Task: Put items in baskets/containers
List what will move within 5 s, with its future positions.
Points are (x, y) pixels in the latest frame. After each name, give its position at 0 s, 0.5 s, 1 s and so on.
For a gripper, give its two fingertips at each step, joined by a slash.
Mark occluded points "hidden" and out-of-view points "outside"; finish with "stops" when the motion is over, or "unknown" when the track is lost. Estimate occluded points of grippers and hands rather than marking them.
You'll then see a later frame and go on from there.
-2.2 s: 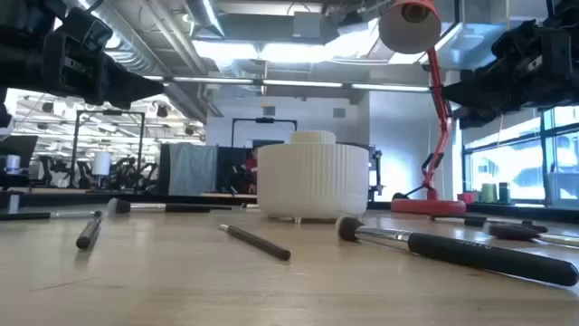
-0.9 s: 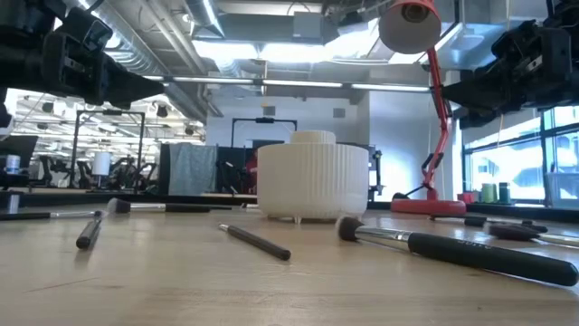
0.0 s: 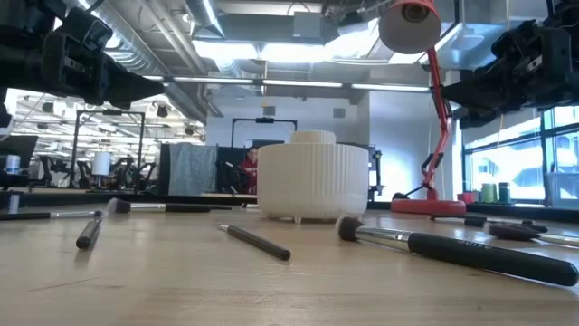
small black eyeshadow brush: (484, 223) (484, 223) (484, 223) (484, 223) (484, 223) (484, 223) (484, 223) (487, 222) (478, 204) (392, 121) (317, 84)
robot's left gripper: (164, 90)/(164, 90) (164, 90)/(164, 90) (164, 90)/(164, 90) (168, 85)/(167, 85) (168, 86)/(168, 85) (170, 81)/(170, 81) (168, 100)/(168, 100) (168, 102)/(168, 102) (168, 103)/(168, 103) (167, 106)/(167, 106) (165, 108)/(165, 108)
robot's right gripper: (438, 98)/(438, 99) (440, 89)/(440, 90) (430, 119)/(430, 119) (439, 160)/(440, 161) (444, 172)/(445, 173) (431, 192)/(435, 195) (420, 210)/(425, 210) (434, 231)/(439, 230) (434, 217)/(435, 217) (355, 79)/(355, 79) (309, 45)/(309, 45)

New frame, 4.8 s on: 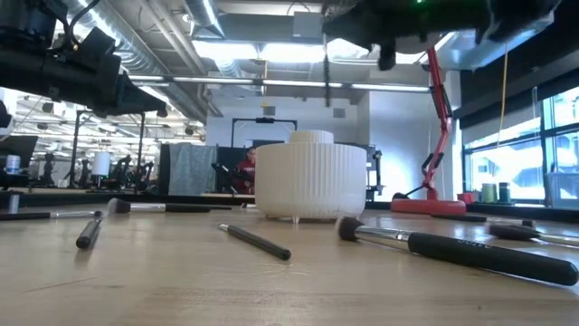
small black eyeshadow brush: (327, 66) (302, 110) (306, 147) stops
slim black blending brush: (480, 219) (480, 219) (480, 219) (480, 219) (480, 219) (480, 219) (454, 195) (395, 117) (368, 90) (350, 80) (346, 78)
robot's left gripper: (166, 107)/(166, 107) (165, 108)/(165, 108) (164, 108)/(165, 108) (164, 108)/(165, 108) (166, 101)/(166, 101) (165, 101)/(166, 101) (167, 101)/(167, 101) (186, 88)/(186, 87) (269, 50)/(269, 60) (324, 70)/(321, 88) (322, 84)/(320, 95)
robot's right gripper: (324, 27)/(324, 27) (298, 70)/(299, 70) (321, 84)/(325, 91) (472, 163)/(477, 164) (524, 212)/(529, 210) (522, 230)/(526, 229) (496, 205)/(496, 205) (417, 109)/(417, 109) (386, 83)/(386, 83) (381, 75)/(381, 75) (381, 71)/(381, 71)

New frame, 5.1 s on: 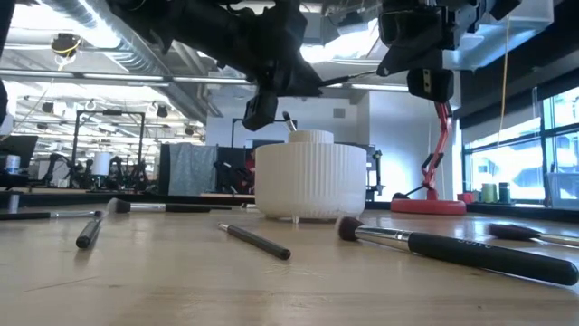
slim black blending brush: (346, 78) (345, 74) (341, 63) (340, 57) (340, 51) (339, 52) (327, 73) (314, 95) (301, 117) (307, 132) (313, 146)
robot's left gripper: (322, 85)/(321, 92) (312, 91)/(312, 93) (318, 98)/(319, 98) (332, 85)/(332, 84) (334, 78)/(334, 76) (333, 80)/(333, 78) (324, 103)/(326, 97) (293, 101)/(297, 94) (246, 143)/(252, 146) (241, 184)/(247, 186) (246, 201)/(250, 201)
robot's right gripper: (381, 71)/(381, 71) (375, 49)/(376, 63) (372, 31)/(377, 41) (363, 0)/(364, 15) (358, 13)/(360, 25) (356, 13)/(357, 15) (357, 33)/(357, 34) (335, 44)/(336, 45) (300, 85)/(302, 87) (299, 84)/(303, 90) (301, 78)/(305, 84)

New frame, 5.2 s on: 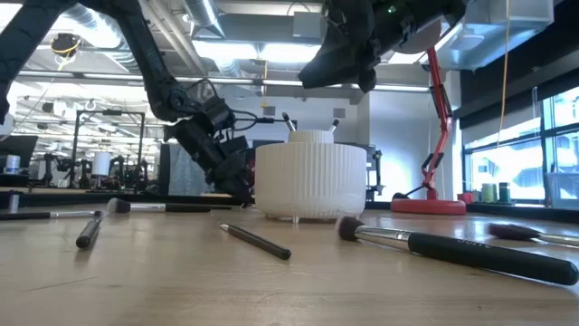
short black makeup brush: (270, 206) (270, 206) (271, 206) (283, 165) (295, 124) (305, 110) (309, 109) (308, 111) (299, 93) (310, 107) (309, 144)
robot's left gripper: (246, 199)/(250, 198) (243, 204)/(245, 206) (248, 206)/(248, 206) (251, 148)/(251, 148) (267, 107)/(267, 107) (274, 95)/(274, 95) (274, 95)/(274, 95) (275, 94)/(275, 94) (235, 81)/(237, 86) (215, 122)/(215, 126) (207, 142)/(206, 145)
robot's right gripper: (301, 79)/(305, 85) (302, 80)/(305, 85) (304, 82)/(306, 87) (307, 90)/(310, 94) (299, 79)/(305, 86) (290, 91)/(296, 98) (282, 99)/(285, 102) (279, 97)/(279, 98) (283, 64)/(284, 64) (309, 62)/(309, 63) (302, 84)/(305, 87)

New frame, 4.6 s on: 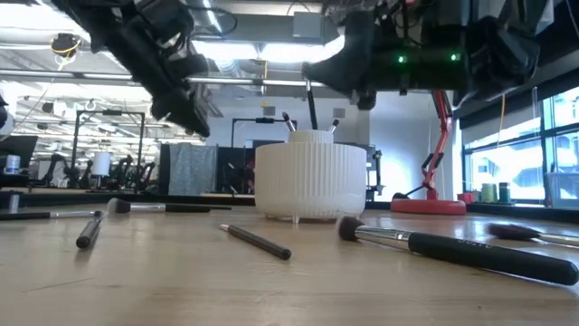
short black makeup brush: (312, 110) (308, 153) stops
thin black detail brush: (194, 207) (194, 207) (194, 207) (194, 207) (194, 207) (193, 206) (215, 175) (253, 125) (291, 75) (301, 68) (304, 72)
robot's left gripper: (209, 131)/(209, 136) (204, 149)/(203, 153) (185, 183)/(185, 187) (163, 198)/(165, 200) (158, 210)/(159, 212) (154, 211)/(154, 211) (184, 174)/(184, 174) (237, 113)/(237, 113) (267, 81)/(267, 81) (277, 70)/(276, 70) (275, 76)/(275, 76)
robot's right gripper: (305, 71)/(305, 72) (304, 82)/(307, 86) (314, 50)/(318, 55) (314, 54)/(318, 59) (314, 54)/(318, 59) (314, 54)/(318, 59) (304, 69)/(307, 74) (290, 55)/(294, 64) (299, 51)/(301, 70) (298, 52)/(297, 73) (295, 67)/(295, 72)

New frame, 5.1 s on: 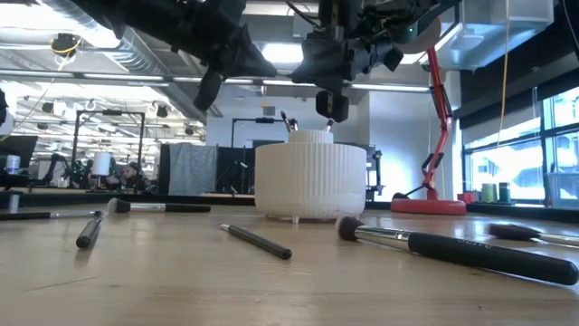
thin black detail brush: (304, 74) (292, 84) (288, 84) (302, 103) (308, 147) stops
thick black foundation brush: (159, 207) (159, 207) (159, 207) (159, 207) (159, 207) (159, 207) (161, 207) (165, 207) (184, 180) (213, 135) (242, 90)
robot's left gripper: (275, 75)/(275, 75) (272, 65)/(273, 70) (240, 50)/(244, 58) (234, 44)/(238, 49) (223, 104)/(225, 106) (142, 181)/(141, 182) (120, 199)/(118, 204) (132, 200)/(130, 202) (140, 190)/(140, 190) (193, 108)/(193, 109) (234, 58)/(234, 59)
robot's right gripper: (295, 69)/(295, 71) (282, 69)/(282, 71) (283, 68)/(283, 69) (298, 88)/(300, 90) (309, 74)/(313, 79) (331, 78)/(335, 83) stops

